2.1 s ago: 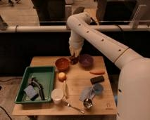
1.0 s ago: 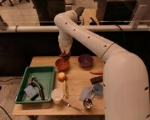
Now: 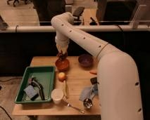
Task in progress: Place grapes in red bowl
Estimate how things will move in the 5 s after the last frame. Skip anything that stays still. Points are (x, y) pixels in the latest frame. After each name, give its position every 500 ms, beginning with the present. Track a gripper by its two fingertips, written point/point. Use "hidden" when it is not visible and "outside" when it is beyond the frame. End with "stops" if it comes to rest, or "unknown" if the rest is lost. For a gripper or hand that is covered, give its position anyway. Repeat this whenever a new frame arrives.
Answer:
bunch of dark purple grapes: (62, 56) (62, 56) (62, 56) (62, 56) (62, 57) (62, 62) (62, 64) stops
robot's right gripper: (61, 53)/(60, 52) (61, 53)/(60, 52) (60, 53)/(59, 52) (63, 54)/(56, 51) (66, 54)/(52, 49) (67, 54)/(52, 48) stops

